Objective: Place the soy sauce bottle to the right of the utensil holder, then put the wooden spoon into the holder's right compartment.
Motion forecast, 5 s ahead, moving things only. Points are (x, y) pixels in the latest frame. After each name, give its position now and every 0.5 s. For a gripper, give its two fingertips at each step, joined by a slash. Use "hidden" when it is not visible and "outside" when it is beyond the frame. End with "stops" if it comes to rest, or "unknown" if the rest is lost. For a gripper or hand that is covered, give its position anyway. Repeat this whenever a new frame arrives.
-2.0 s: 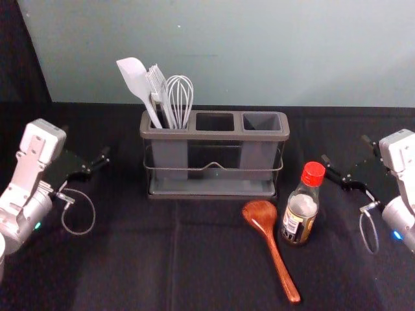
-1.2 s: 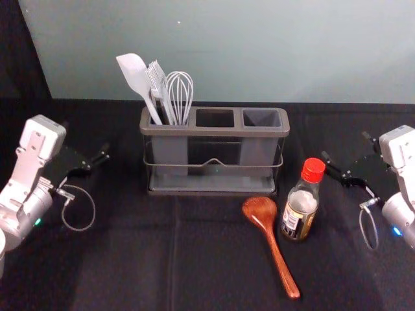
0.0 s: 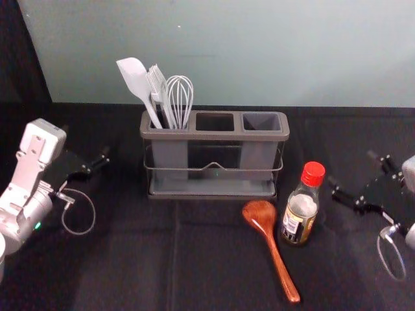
soy sauce bottle with red cap: (302, 204) (302, 204) (302, 204) (302, 204) (302, 204) (302, 204) (302, 204) (304, 202) (306, 200) (310, 196) (325, 187)
robot's right gripper: (330, 182)/(366, 157) (326, 192)/(358, 161) (327, 195)/(358, 164) (306, 194)/(335, 163) (294, 187)/(323, 159) (289, 184)/(317, 157) (294, 176)/(309, 162) (297, 175)/(308, 164) (297, 175)/(308, 164) (306, 167)/(318, 156) (321, 159)/(333, 148)

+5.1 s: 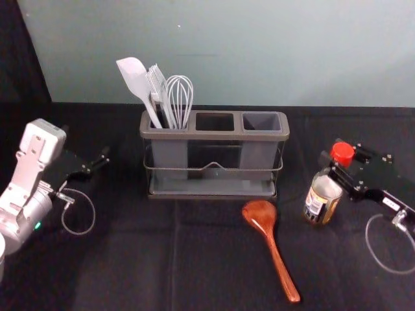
soy sauce bottle with red cap: (327, 185) (325, 172) (324, 167) (321, 162) (319, 157) (316, 152) (307, 150) (302, 152) (299, 153) stops
robot's right gripper: (323, 155)/(335, 145) (321, 143)/(332, 134) (320, 142)/(331, 132) (317, 139)/(328, 130) (316, 134)/(328, 126) (311, 123)/(322, 115) (302, 121)/(313, 113) (297, 122)/(308, 114) (293, 123)/(306, 113) (299, 112)/(328, 91) (305, 118)/(337, 94)

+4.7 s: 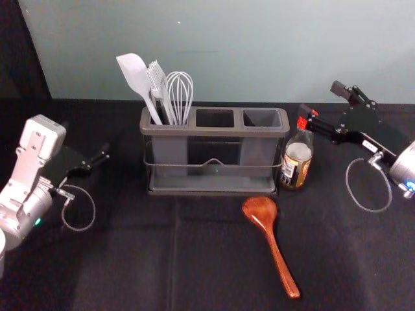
robot's right gripper: (301, 113)/(332, 91) (305, 123)/(338, 97) (296, 150)/(329, 121) (295, 177)/(328, 151) (293, 189)/(325, 163) (293, 189)/(324, 163) (291, 199)/(324, 174) (272, 221)/(307, 197) (259, 235)/(293, 214) (250, 235)/(283, 215) (249, 234)/(283, 215)

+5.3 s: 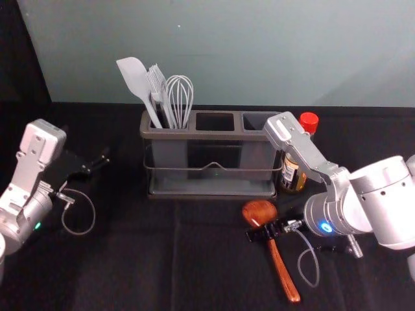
wooden spoon: (270, 242) (270, 242) (270, 242) (270, 242) (270, 242) (270, 242) (271, 243) (273, 244) (278, 245) (295, 246) (292, 206)
robot's right gripper: (249, 234)/(283, 215) (249, 234)/(283, 215) (254, 230)/(288, 211) (246, 219)/(279, 201) (242, 217)/(275, 200) (241, 221)/(275, 204) (243, 221)/(276, 205) (247, 222)/(276, 208) (249, 226)/(277, 209) (262, 227)/(289, 205) (261, 183)/(292, 160)

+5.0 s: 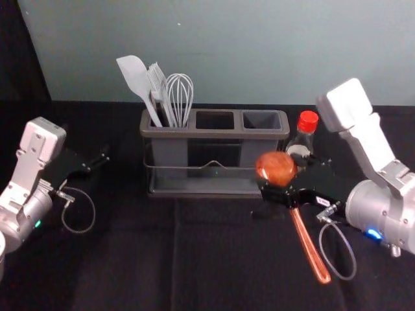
wooden spoon: (292, 206) (291, 195) (291, 193) (293, 168) (311, 99) (318, 61) (303, 40) (283, 37) (270, 41) (268, 46) (265, 60)
robot's right gripper: (261, 183)/(292, 160) (261, 172)/(294, 149) (261, 171)/(294, 148) (262, 141)/(298, 117) (295, 74)/(341, 54) (302, 40)/(353, 16) (285, 22)/outside (263, 18)/outside (249, 20)/outside (250, 26)/(289, 6) (247, 37)/(285, 18)

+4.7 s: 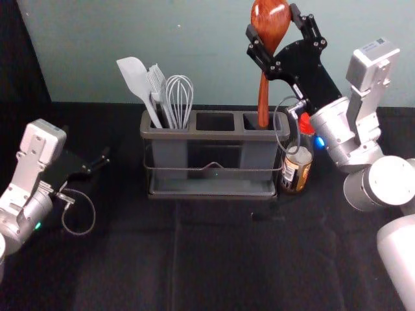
wooden spoon: (268, 49) (264, 67) (265, 85) (270, 98) (275, 111) (278, 120) stops
robot's right gripper: (249, 29)/(287, 10) (246, 46)/(283, 27) (249, 66)/(286, 48) (248, 82)/(284, 64) (248, 78)/(291, 57) (270, 66)/(319, 47) (298, 120)/(350, 99) (356, 143)/(410, 128) (361, 153)/(409, 138) (344, 149)/(386, 131) (331, 137)/(372, 119)

